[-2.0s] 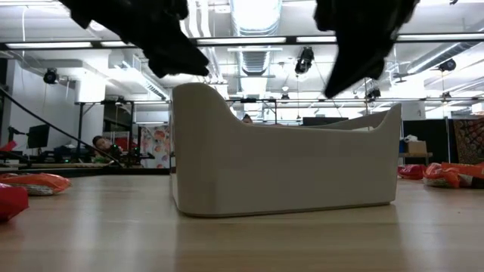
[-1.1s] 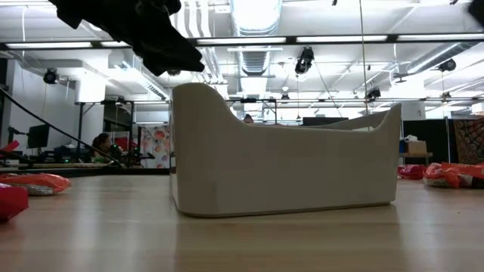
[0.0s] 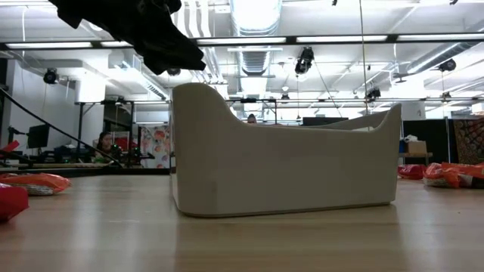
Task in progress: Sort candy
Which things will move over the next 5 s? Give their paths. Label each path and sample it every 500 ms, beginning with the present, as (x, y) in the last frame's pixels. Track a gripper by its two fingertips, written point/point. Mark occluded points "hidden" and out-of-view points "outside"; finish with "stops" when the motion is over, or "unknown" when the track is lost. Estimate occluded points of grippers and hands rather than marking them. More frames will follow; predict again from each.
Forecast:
robot's left gripper: (203, 66)/(201, 58) (203, 67)/(202, 60) (203, 67)/(202, 60) (204, 66)/(203, 59) (205, 64)/(204, 56) (201, 70)/(201, 62) (201, 70)/(200, 63) (170, 104)/(170, 97) (96, 122)/(91, 115) (48, 127)/(27, 116) (40, 176)/(3, 183)
robot's right gripper: outside outside outside outside (326, 77)/(326, 77) (300, 125)/(300, 125) (298, 140)/(303, 140) (289, 104)/(296, 107) (289, 67)/(291, 73) (298, 58)/(298, 65) (298, 60)/(299, 68)

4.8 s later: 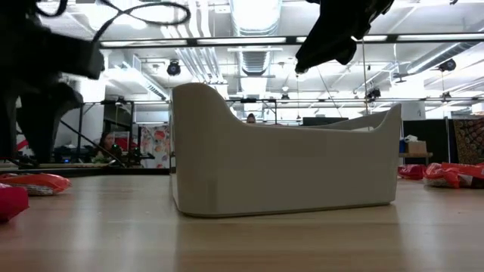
orange and white candy bag: (33, 184) (33, 184) (42, 162) (106, 134) (171, 106) (226, 100) hidden hidden hidden hidden hidden
robot's left gripper: (44, 159)/(9, 159) (29, 190)/(4, 199) (34, 166)/(27, 167) (113, 125)/(109, 124) (176, 101)/(173, 102) (226, 105)/(224, 106) (225, 145)/(223, 146) (219, 156)/(217, 156) (216, 152)/(209, 154) (211, 108)/(205, 106) (193, 58)/(188, 51)
robot's right gripper: (298, 60)/(299, 68) (298, 60)/(299, 68) (300, 61)/(301, 69) (338, 66)/(337, 76) (387, 40)/(380, 56) (390, 39)/(383, 54) (391, 40)/(384, 55) (391, 41)/(384, 55) (391, 40)/(385, 56) (399, 79)/(400, 88) (447, 116)/(450, 117)

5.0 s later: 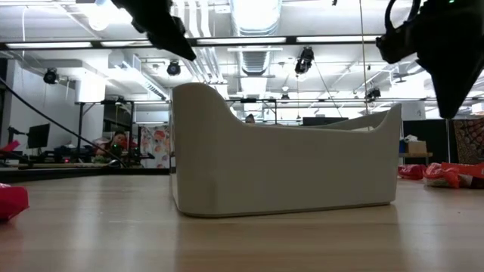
yellow candy pouch: hidden hidden hidden hidden hidden hidden hidden hidden (461, 145) (443, 132) (380, 94)
robot's left gripper: (193, 58)/(188, 51) (185, 53)/(182, 43) (183, 50)/(179, 41) (182, 50)/(178, 41) (183, 50)/(179, 41) (180, 55)/(175, 47) (185, 51)/(181, 42) stops
robot's right gripper: (447, 116)/(450, 117) outside outside outside outside outside outside outside outside (459, 123)/(459, 123) (379, 73)/(379, 73)

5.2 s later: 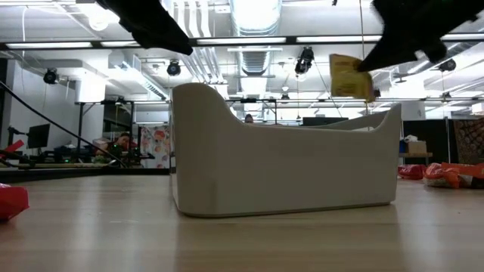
yellow candy pouch: (351, 77) (322, 108) hidden hidden hidden hidden hidden hidden hidden hidden hidden
red candy bag: (11, 202) (11, 202) (11, 202) (11, 202) (11, 202) (11, 202) (11, 202) (16, 198) (55, 149) (158, 64) (252, 52)
robot's left gripper: (190, 51)/(187, 44) (191, 52)/(190, 47) (191, 52)/(190, 47) (191, 52)/(190, 47) (187, 62)/(187, 56) (124, 83)/(108, 69) (78, 143)/(31, 133) (39, 199)/outside (6, 200)/(1, 200) (184, 47)/(183, 47) (263, 59)/(263, 58)
robot's right gripper: (361, 70)/(361, 70) (322, 91)/(322, 91) (315, 122)/(316, 122) (306, 121)/(315, 120) (300, 89)/(308, 92) (303, 73)/(309, 78) (304, 71)/(310, 76) (306, 68)/(311, 74) (308, 66)/(312, 71) (308, 59)/(312, 66) (330, 25)/(330, 36)

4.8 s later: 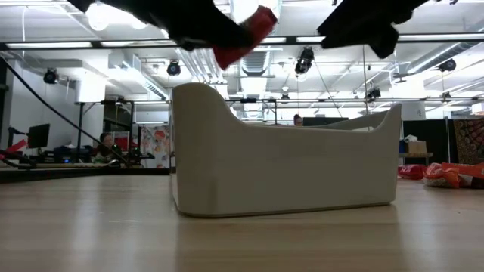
red candy bag: (244, 38) (265, 73) (278, 94) hidden hidden hidden hidden hidden hidden hidden hidden
orange and brown candy bag: (466, 175) (466, 175) (466, 175) (466, 175) (466, 175) (466, 175) (466, 175) (465, 176) (456, 164) (422, 133) (358, 100)
robot's left gripper: (249, 42)/(250, 42) (289, 83)/(290, 82) (275, 106)/(276, 104) (258, 98)/(255, 97) (211, 38)/(206, 31) (180, 35)/(176, 30) (181, 53)/(177, 49) (185, 54)/(182, 51) stops
robot's right gripper: (318, 37)/(320, 47) (331, 32)/(332, 41) (335, 41)/(336, 50) (338, 50)/(339, 59) (328, 75)/(331, 80) (417, 144)/(422, 146) (470, 151)/(480, 150) (471, 183)/(482, 181) (469, 175)/(469, 175) (418, 132)/(418, 132) (360, 95)/(360, 95)

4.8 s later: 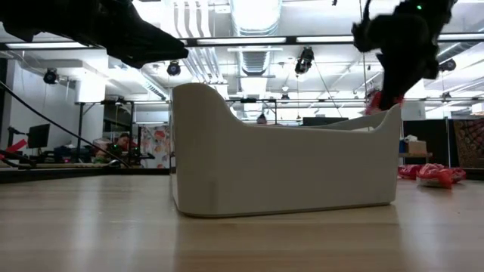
orange and brown candy bag: (383, 106) (320, 91) (268, 79) hidden hidden hidden hidden hidden hidden hidden hidden
robot's left gripper: (186, 53)/(183, 48) (187, 49)/(184, 44) (183, 37)/(181, 30) (179, 31)/(175, 22) (130, 79)/(121, 66) outside outside outside outside outside (107, 74)/(107, 74)
robot's right gripper: (385, 109)/(385, 110) (306, 64)/(306, 64) (261, 92)/(261, 92) (257, 110)/(263, 111) (259, 76)/(266, 81) (259, 76)/(266, 81) (259, 76)/(266, 81) (259, 76)/(266, 81) (259, 76)/(266, 81) (259, 76)/(266, 81) (238, 59)/(245, 68)

